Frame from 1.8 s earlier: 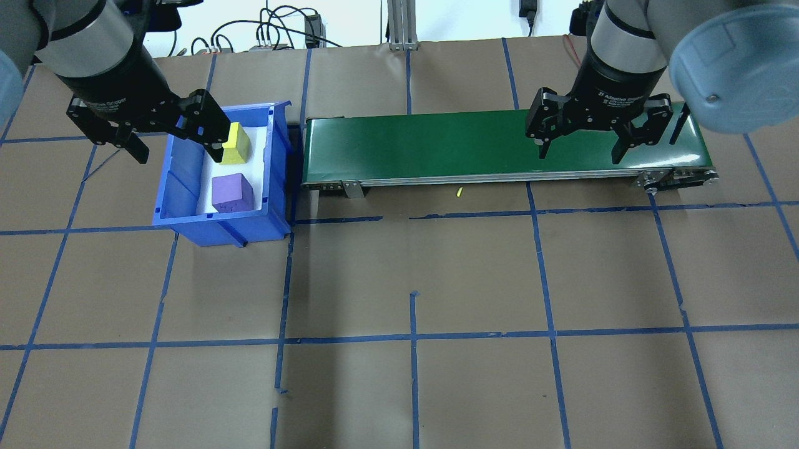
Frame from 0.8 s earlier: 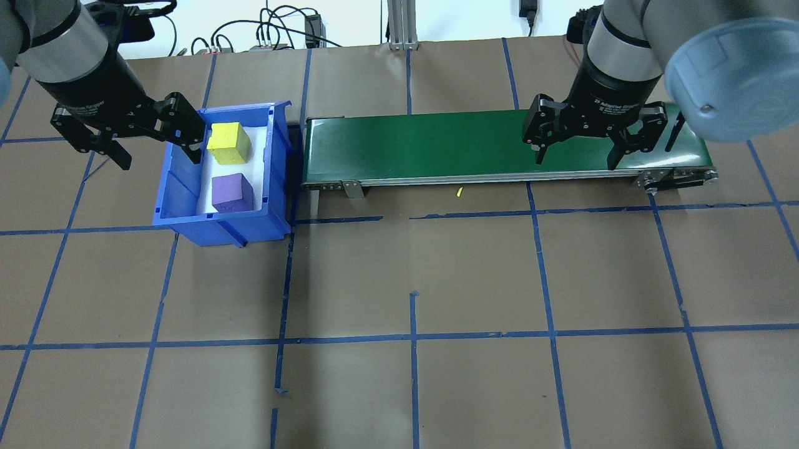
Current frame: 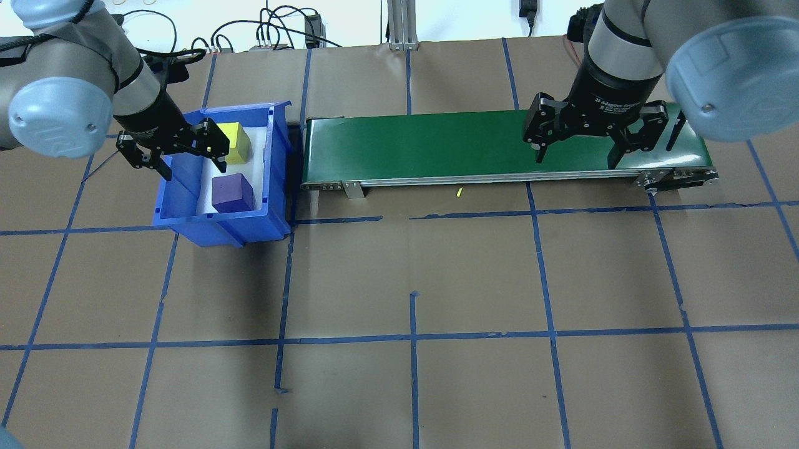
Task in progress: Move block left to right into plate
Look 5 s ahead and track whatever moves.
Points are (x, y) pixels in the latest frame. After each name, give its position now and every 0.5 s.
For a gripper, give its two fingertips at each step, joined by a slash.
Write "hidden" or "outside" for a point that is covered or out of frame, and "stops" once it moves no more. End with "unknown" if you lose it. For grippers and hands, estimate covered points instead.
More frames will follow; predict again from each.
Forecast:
purple block: (232, 192) (232, 192) (232, 192) (227, 185) (212, 158) (230, 134) (302, 127) (326, 132) (343, 135) (359, 137) (375, 136)
robot's left gripper: (178, 175)/(228, 168) (193, 180)/(240, 174) (212, 193)/(244, 190) (225, 193)/(233, 192) (205, 159)/(214, 158) (231, 129)/(243, 128) (298, 127)/(310, 126) (309, 130)/(346, 127) (312, 133)/(356, 130) (273, 123)/(321, 117) (221, 115)/(267, 109)
robot's right gripper: (541, 156)/(608, 163) (539, 154)/(606, 161) (538, 156)/(605, 163) (538, 157)/(605, 163) (538, 158)/(605, 164) (538, 158)/(605, 165) (538, 158)/(605, 165) (539, 158)/(605, 165) (531, 142)/(593, 146) (503, 108)/(556, 114) (476, 92)/(523, 102)

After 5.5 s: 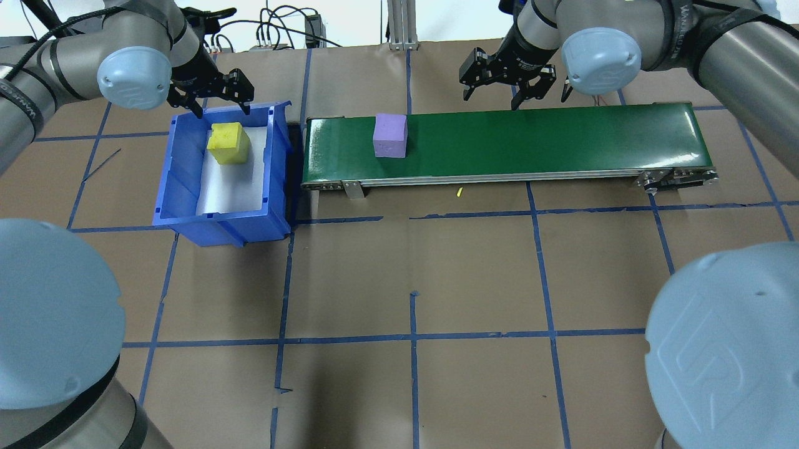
purple block: (390, 135) (406, 134) (421, 133) (434, 133) (458, 133) (476, 132) (492, 132) (523, 122) (626, 129) hidden hidden
yellow block: (228, 142) (228, 142) (228, 142) (225, 138) (228, 125) (266, 123) (314, 132) (330, 141) (339, 143) (354, 142) (371, 142)
robot's left gripper: (203, 114)/(247, 111) (207, 133)/(247, 130) (226, 146)/(237, 145) (220, 134)/(229, 134) (210, 130)/(220, 129) (262, 122)/(273, 121) (318, 133)/(332, 132) (310, 137)/(352, 135) (296, 128)/(343, 126) (247, 132)/(303, 130) (150, 140)/(218, 138)
robot's right gripper: (467, 96)/(511, 106) (464, 98)/(508, 107) (460, 104)/(503, 114) (463, 105)/(505, 116) (466, 106)/(508, 117) (466, 113)/(508, 124) (480, 129)/(494, 133) (506, 124)/(518, 127) (620, 128)/(632, 128) (782, 176)/(795, 172) outside

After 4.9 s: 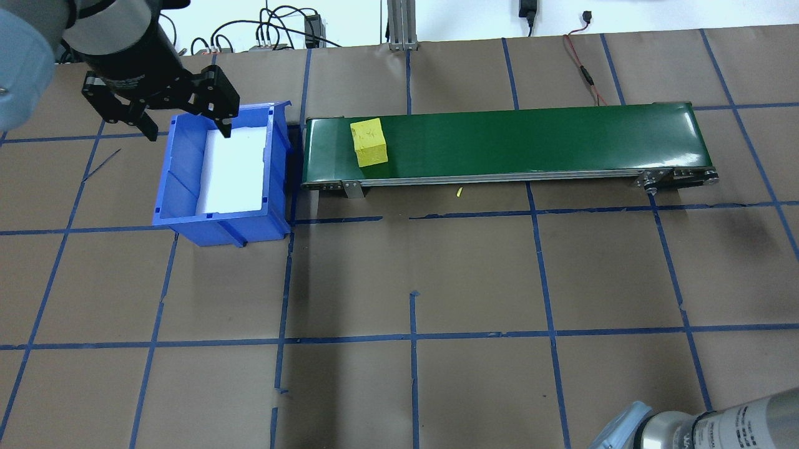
yellow block: (368, 142) (385, 141) (401, 140) (418, 139) (435, 138) (451, 138) (468, 138) (485, 137) (502, 136) (518, 136) (535, 136)
robot's left gripper: (158, 136)/(225, 133) (147, 158)/(217, 156) (156, 152)/(224, 150) stops
robot's right gripper: outside outside outside outside outside (662, 127)/(709, 125) (556, 110)/(600, 120) (531, 114)/(571, 128) (517, 124)/(556, 138) (513, 131)/(552, 145) (520, 146)/(549, 155)

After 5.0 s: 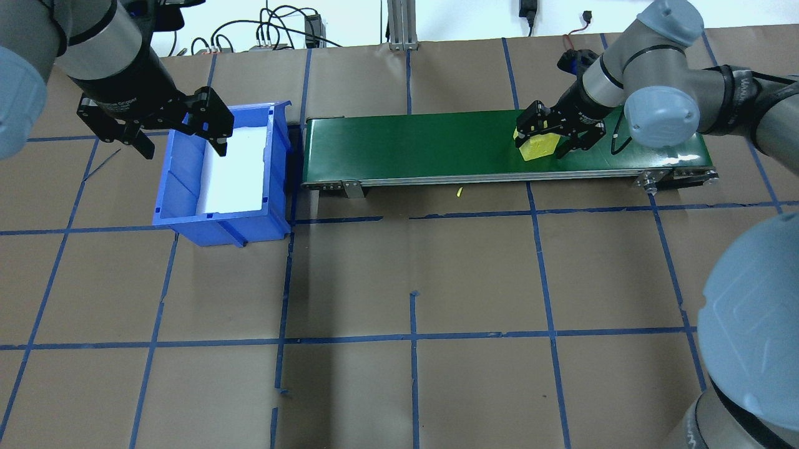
yellow block: (537, 136) (574, 137) (705, 138) hidden hidden hidden hidden hidden hidden hidden hidden
robot's right gripper: (522, 148)/(548, 156) (571, 139)/(589, 140) (712, 168)/(737, 164) outside outside outside outside outside (781, 215)/outside (688, 177)/(752, 179) (609, 132)/(682, 138)

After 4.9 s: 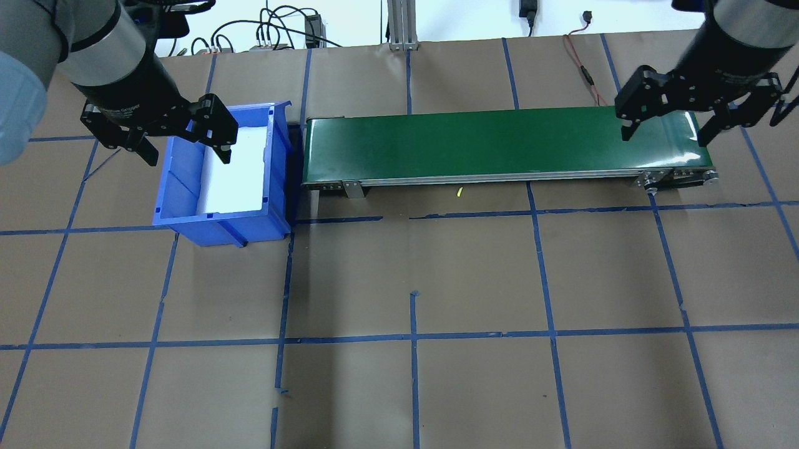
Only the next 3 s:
robot's right gripper: (626, 137)/(698, 143) (550, 143)/(621, 150) (543, 148)/(613, 154) (544, 152)/(615, 157) stops

